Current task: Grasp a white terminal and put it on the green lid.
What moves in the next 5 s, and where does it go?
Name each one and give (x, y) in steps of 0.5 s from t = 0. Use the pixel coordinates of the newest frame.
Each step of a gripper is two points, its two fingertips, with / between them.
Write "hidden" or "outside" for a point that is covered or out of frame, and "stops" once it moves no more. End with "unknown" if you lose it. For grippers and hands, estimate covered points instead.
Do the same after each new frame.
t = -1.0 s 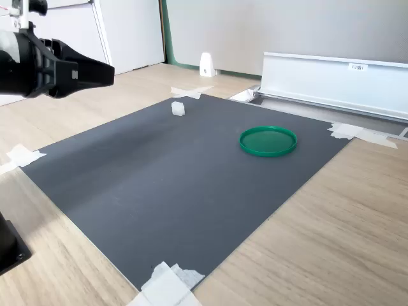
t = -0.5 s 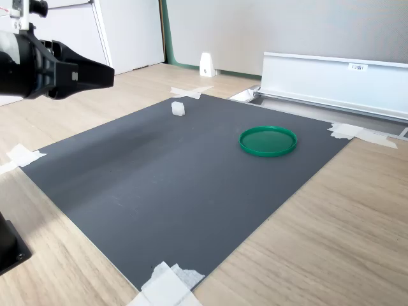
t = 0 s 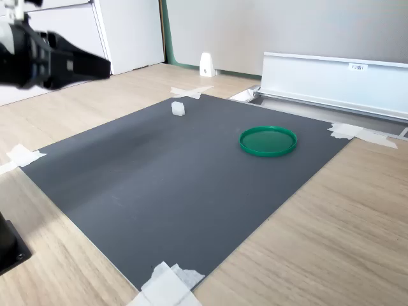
gripper: (108, 75)/(108, 75) (104, 53)/(104, 53) (132, 29)/(132, 29) (135, 37)/(162, 35) (137, 16)/(180, 24) (147, 49)/(186, 53) (153, 54)/(188, 57) (157, 67)/(188, 74) (162, 87)/(190, 99) (159, 98)/(187, 107) (164, 105)/(192, 114)

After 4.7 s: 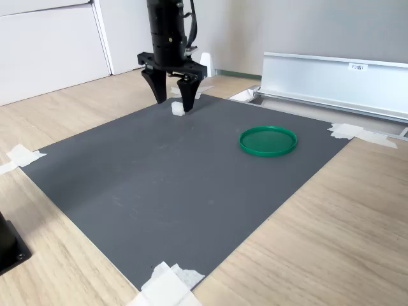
white terminal: (178, 108) (177, 104) (177, 99) (214, 89) (264, 87) (265, 130) (266, 134) (268, 135) stops
gripper: (161, 98)/(189, 107) (167, 107)/(194, 114) (174, 109)/(187, 113) (191, 64)/(208, 64) (256, 83)/(279, 82) (257, 131)/(280, 132) (256, 135)/(278, 137) (255, 86)/(298, 83) outside outside (97, 40)/(97, 40)

